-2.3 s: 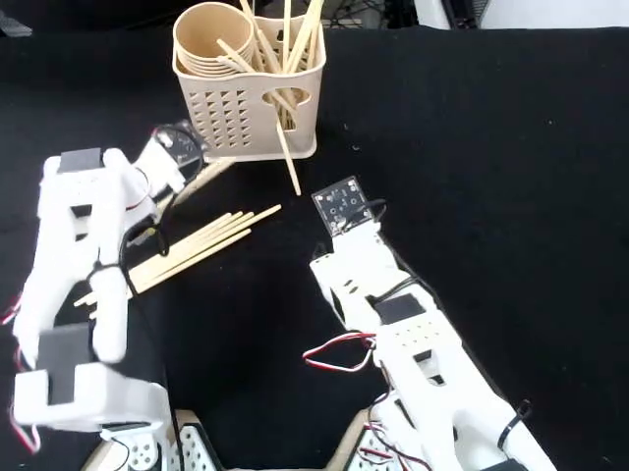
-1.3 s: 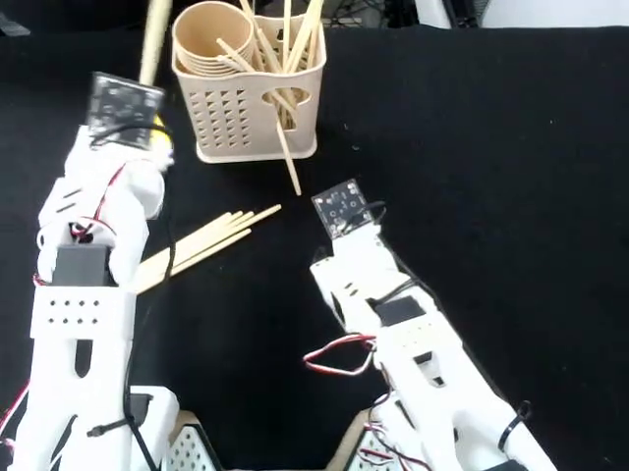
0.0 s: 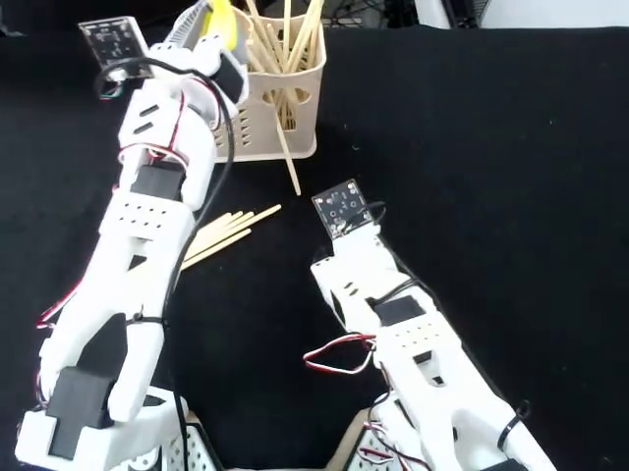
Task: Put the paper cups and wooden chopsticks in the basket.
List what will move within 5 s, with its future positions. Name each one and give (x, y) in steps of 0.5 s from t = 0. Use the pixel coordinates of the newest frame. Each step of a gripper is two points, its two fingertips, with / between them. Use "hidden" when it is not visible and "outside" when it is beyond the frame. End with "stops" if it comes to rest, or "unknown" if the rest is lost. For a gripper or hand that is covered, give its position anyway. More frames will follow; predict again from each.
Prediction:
wooden chopstick bundle: (234, 16) (249, 34) (244, 38) (192, 16) hidden hidden hidden hidden (282, 29) (296, 48) (298, 67)
left gripper: (210, 0)/(220, 0) (233, 1)/(243, 0) (223, 4)/(233, 0) (174, 2)/(184, 0) outside outside outside outside (279, 6)/(291, 4) (295, 28)/(308, 31) (302, 46)/(315, 50)

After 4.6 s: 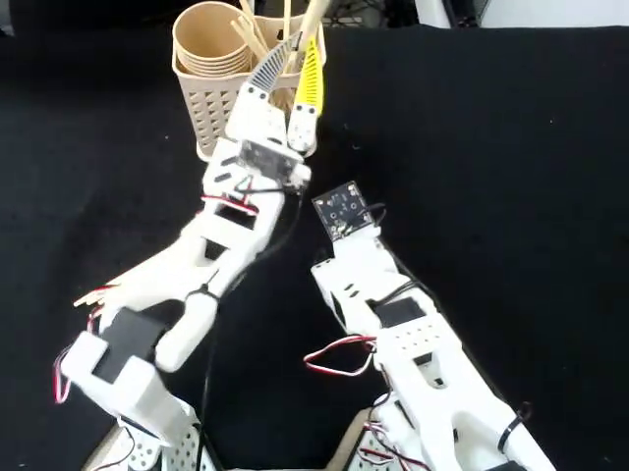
wooden chopstick bundle: (300, 51) (298, 71) (297, 72) (297, 74) (295, 76) stops
left gripper: (300, 32)/(313, 36) (303, 49)/(316, 54) (308, 37)/(321, 41) (313, 25)/(326, 28) (300, 14)/(323, 16) (284, 4)/(318, 5) (238, 1)/(271, 2) (148, 108)/(174, 106) (88, 227)/(111, 227) (63, 290)/(84, 291) (51, 312)/(71, 310)
right gripper: (321, 249)/(343, 240) (321, 249)/(343, 240) (321, 249)/(343, 240) (321, 249)/(343, 240) (319, 252)/(341, 243) (317, 256)/(338, 245) (316, 258)/(337, 246) (291, 257)/(310, 242) (237, 261)/(249, 237) (193, 267)/(194, 238) (184, 271)/(178, 247)

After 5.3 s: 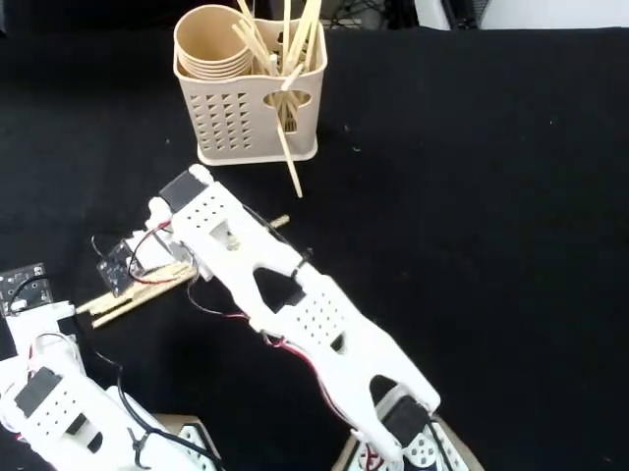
wooden chopstick: (173, 282) (177, 278) (177, 248) (179, 240) (182, 245) (185, 250) (193, 270) (196, 289) stops
wooden chopstick: (200, 260) (199, 260) (206, 233) (205, 227) (221, 234) (235, 240) (262, 261) (310, 276) stops
wooden chopstick: (173, 272) (161, 277) (162, 235) (159, 228) (172, 232) (187, 235) (224, 257) (289, 272) (291, 268) stops
wooden chopstick: (163, 272) (161, 269) (166, 230) (164, 223) (178, 226) (192, 230) (228, 250) (289, 265) stops
wooden chopstick: (157, 272) (158, 267) (165, 229) (163, 221) (177, 224) (191, 228) (224, 246) (277, 255) (277, 250) stops
left gripper: (51, 312)/(71, 310) (51, 312)/(71, 310) (51, 301)/(71, 299) (67, 290)/(88, 292) (73, 287)/(94, 290) (73, 287)/(94, 290) (77, 288)/(99, 291) (87, 288)/(109, 292) (84, 285)/(105, 288) (74, 287)/(96, 290) (74, 287)/(95, 290)
right gripper: (189, 272)/(182, 256) (184, 272)/(181, 259) (187, 239)/(187, 227) (186, 234)/(188, 221) (196, 237)/(200, 225) (212, 242)/(216, 229) (245, 262)/(249, 250) (297, 274)/(303, 264) (294, 276)/(304, 258) (251, 290)/(258, 268) (235, 298)/(237, 284)

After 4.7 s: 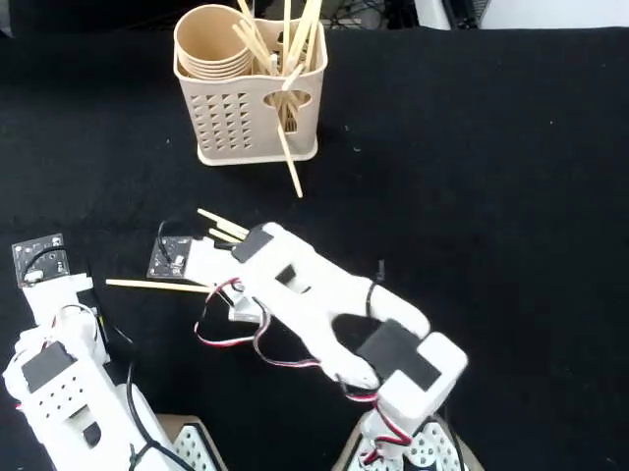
wooden chopstick: (196, 289) (195, 287) (236, 275) (277, 263) (269, 278) stops
wooden chopstick: (309, 275) (309, 275) (309, 275) (309, 275) (309, 275) (304, 273) (297, 267) (290, 264) (295, 307) (297, 317) (297, 317)
wooden chopstick: (291, 266) (291, 266) (291, 266) (291, 266) (291, 266) (290, 265) (282, 257) (270, 254) (273, 262) stops
wooden chopstick: (288, 260) (288, 260) (288, 260) (288, 260) (288, 260) (288, 262) (281, 254) (272, 251) (280, 254) stops
wooden chopstick: (276, 249) (276, 249) (276, 249) (276, 249) (276, 249) (273, 252) (264, 245) (253, 242) (257, 249) stops
right gripper: (237, 302)/(241, 281) (233, 295)/(235, 287) (265, 285)/(268, 276) (298, 274)/(302, 265) (279, 272)/(290, 249) (276, 266)/(283, 253) (273, 258)/(279, 247) (266, 256)/(272, 245) (274, 274)/(283, 255) (283, 305)/(293, 275) (280, 311)/(289, 284)

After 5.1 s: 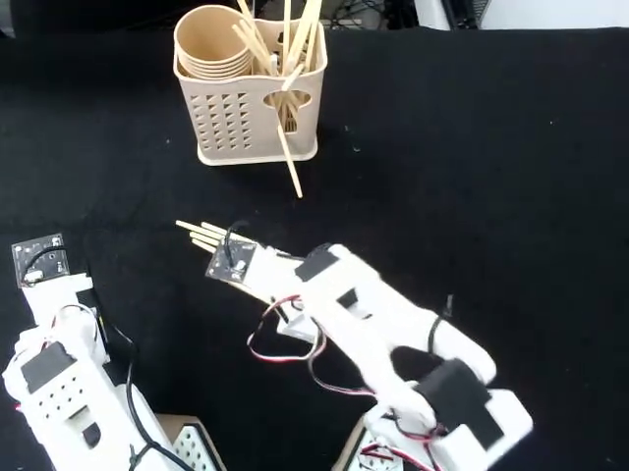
wooden chopstick: (269, 278) (261, 292) (253, 271) (253, 251) (255, 253) (255, 252) (252, 248) (254, 249) (258, 243) (260, 237) (260, 237)
wooden chopstick: (297, 317) (292, 309) (285, 287) (277, 265) (284, 271) (282, 279) (282, 279) (282, 279) (282, 279) (282, 279) (280, 288)
wooden chopstick: (274, 263) (274, 263) (274, 263) (274, 263) (272, 261) (272, 260) (272, 258) (281, 270) (285, 275) (285, 275) (282, 285)
wooden chopstick: (282, 254) (282, 254) (282, 254) (282, 254) (282, 254) (278, 254) (271, 250) (277, 249) (286, 239) (290, 234) (290, 234)
right gripper: (278, 310)/(287, 285) (274, 304)/(278, 293) (269, 283)/(275, 272) (266, 264)/(274, 247) (266, 267)/(275, 247) (268, 263)/(275, 249) (266, 259)/(274, 244) (272, 266)/(280, 248) (262, 278)/(272, 256) (256, 281)/(264, 261) (258, 286)/(263, 275)

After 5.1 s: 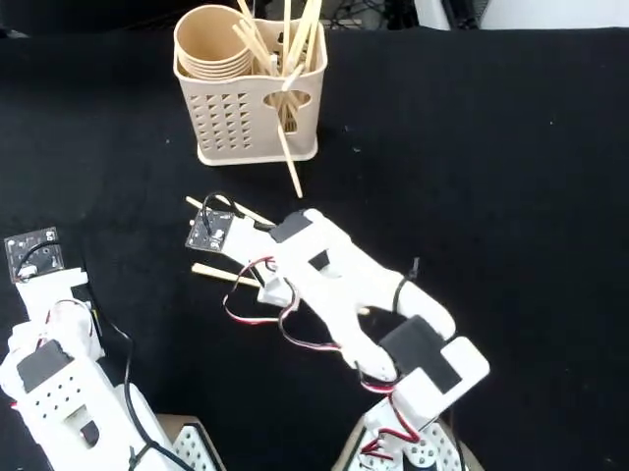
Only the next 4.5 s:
wooden chopstick: (280, 290) (291, 228) (301, 152) (311, 76) (319, 17) (314, 31) (317, 53) (322, 59) (311, 71) (307, 77)
wooden chopstick: (281, 287) (293, 223) (301, 148) (310, 74) (316, 17) (312, 31) (314, 53) (316, 64) (308, 71) (305, 75)
left gripper: (68, 285)/(89, 287) (68, 285)/(89, 287) (83, 287)/(104, 291) (97, 289)/(119, 294) (109, 290)/(131, 296) stops
right gripper: (258, 287)/(262, 278) (272, 224)/(278, 213) (289, 144)/(297, 137) (307, 64)/(316, 61) (320, 1)/(331, 0) (320, 4)/(331, 2) (318, 27)/(332, 25) (314, 52)/(333, 45) (326, 37)/(351, 33) (314, 92)/(341, 84)

